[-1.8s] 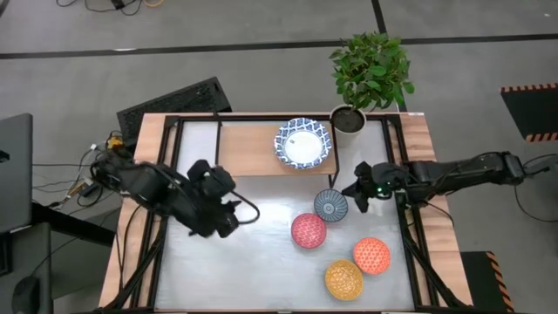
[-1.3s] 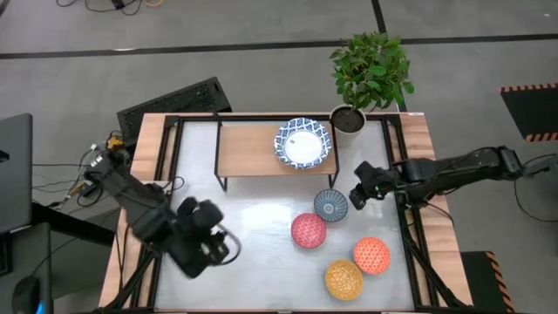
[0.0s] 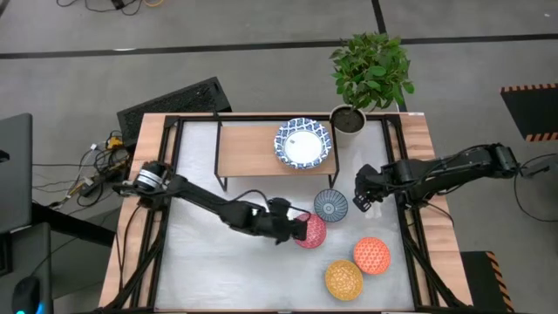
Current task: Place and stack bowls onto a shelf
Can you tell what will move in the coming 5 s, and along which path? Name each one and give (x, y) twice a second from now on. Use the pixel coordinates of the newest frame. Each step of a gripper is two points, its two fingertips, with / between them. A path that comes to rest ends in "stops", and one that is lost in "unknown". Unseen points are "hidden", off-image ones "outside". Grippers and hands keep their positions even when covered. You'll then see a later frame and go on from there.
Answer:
pink patterned bowl: (309, 230) (309, 230) (309, 230) (309, 230) (307, 234) (304, 239) (302, 244) (282, 197) (262, 150) (253, 133) (249, 134)
robot's left gripper: (297, 225)/(306, 227) (298, 220)/(307, 225) (288, 215)/(297, 220) (289, 219)/(298, 224) (289, 227)/(295, 230) (294, 234)/(294, 234) (289, 232)/(289, 232) (262, 189)/(262, 189) (247, 137)/(247, 137) (237, 117)/(237, 117) (217, 102)/(217, 102)

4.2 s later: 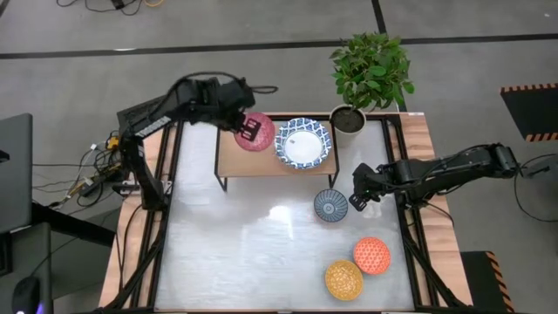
pink patterned bowl: (255, 132) (251, 133) (248, 135) (245, 137) (242, 140) stops
blue-grey striped bowl: (330, 205) (330, 205) (330, 205) (330, 205) (330, 205) (330, 205) (330, 205) (330, 205) (327, 207) (312, 219) (296, 231)
robot's left gripper: (241, 124)/(241, 124) (232, 111)/(232, 111) (220, 119)/(220, 119) (235, 132)/(235, 132) (233, 135)/(233, 135) (232, 137)/(232, 137) (228, 135)/(235, 138) (224, 123)/(233, 128) (220, 124)/(230, 130) (223, 140)/(232, 147) (230, 164)/(240, 171)
robot's right gripper: (356, 192)/(357, 191) (356, 192)/(357, 190) (355, 191)/(357, 190) (355, 189)/(357, 187) (355, 188)/(357, 187) (355, 188)/(357, 187) (355, 189)/(357, 187) (348, 190)/(350, 189) (341, 199)/(342, 199) (322, 215)/(323, 214) (308, 219)/(308, 219)

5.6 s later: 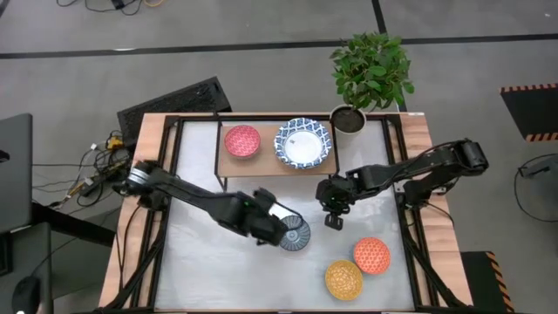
blue-grey striped bowl: (293, 233) (293, 237) (294, 240) (289, 234) (276, 214) (245, 158) (237, 134) (241, 131) (242, 134) stops
robot's left gripper: (264, 209)/(274, 217) (274, 221)/(284, 228) (278, 227)/(285, 233) (282, 234)/(282, 234) (271, 215)/(271, 215) (230, 149)/(230, 150) (223, 129)/(223, 129) (231, 130)/(231, 130) (231, 131)/(231, 131) (232, 134)/(233, 135) (233, 131)/(240, 134)
robot's right gripper: (323, 211)/(324, 210) (330, 210)/(330, 209) (333, 210)/(334, 210) (336, 210)/(336, 209) (335, 210)/(336, 209) (333, 209)/(333, 208) stops

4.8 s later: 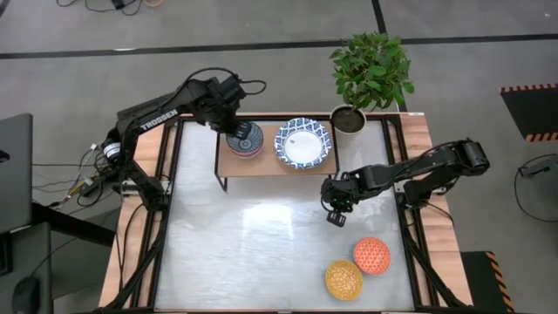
yellow patterned bowl: (344, 280) (344, 280) (344, 280) (344, 280) (344, 280) (344, 280) (344, 280) (344, 280) (343, 280) (338, 276) (319, 259)
robot's left gripper: (232, 134)/(236, 135) (233, 123)/(242, 127) (223, 118)/(232, 122) (258, 150)/(264, 158) (288, 201)/(295, 213) (317, 242)/(324, 253) (326, 252)/(333, 262) (328, 251)/(335, 261) (329, 257)/(336, 268) (324, 264)/(330, 272) (325, 270)/(325, 270)
robot's right gripper: (331, 206)/(331, 206) (334, 206)/(334, 205) (374, 211)/(375, 210) (391, 229)/(391, 228) (393, 246)/(394, 245) (392, 245)/(393, 244) (388, 244)/(389, 244) stops

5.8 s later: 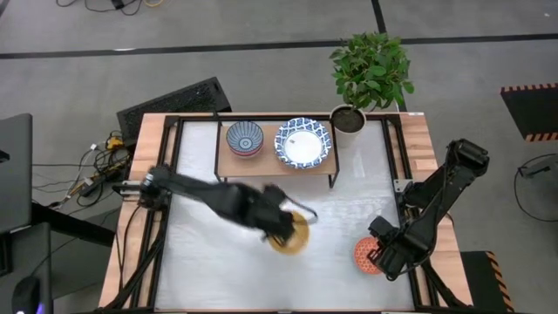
yellow patterned bowl: (289, 233) (274, 197) (259, 162) (244, 126) stops
orange patterned bowl: (371, 256) (371, 256) (371, 256) (371, 256) (371, 256) (371, 256) (371, 256) (371, 256) (371, 256) (371, 256) (352, 254)
robot's left gripper: (279, 219)/(279, 219) (242, 138)/(242, 138) (229, 116)/(229, 116) (232, 121)/(232, 121) (232, 125)/(232, 125) (231, 125)/(234, 126) (224, 120)/(229, 122) (222, 118)/(228, 120) (233, 148)/(237, 151) (250, 187)/(254, 191) (268, 211)/(272, 216)
robot's right gripper: (384, 243)/(384, 242) (377, 238)/(378, 238) (376, 237)/(376, 237) (376, 237)/(376, 237) (376, 237)/(376, 237) (376, 237)/(376, 237) (376, 237)/(376, 237) (375, 237)/(376, 236) (383, 232)/(384, 231) (388, 244)/(389, 244) (382, 262)/(383, 262)

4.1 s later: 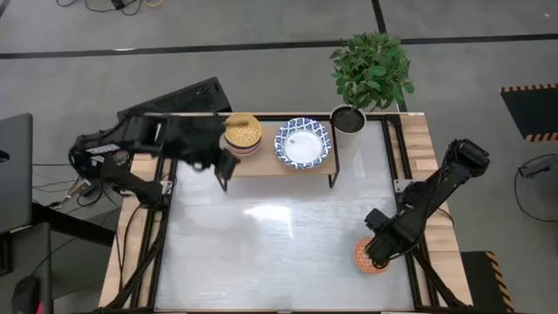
orange patterned bowl: (371, 256) (371, 256) (347, 253) (329, 254) (317, 258) (313, 259) (310, 259) (303, 264) (285, 247) (246, 171) (233, 129)
robot's left gripper: (236, 155)/(240, 158) (255, 194)/(259, 199) (268, 213)/(272, 218) (261, 215)/(265, 220) (273, 232)/(278, 236) (298, 241)/(306, 249) (296, 248)/(303, 255) (297, 255)/(297, 255) (282, 243)/(282, 243) (239, 169)/(240, 169) (215, 119)/(215, 119)
robot's right gripper: (385, 235)/(387, 234) (389, 246)/(390, 246) (376, 264)/(377, 263) (330, 247)/(331, 246) (339, 231)/(339, 230) (347, 232)/(347, 232) (349, 235)/(350, 234) (351, 234)/(351, 234) (351, 234)/(352, 233) (350, 233)/(350, 232) (348, 230)/(349, 230)

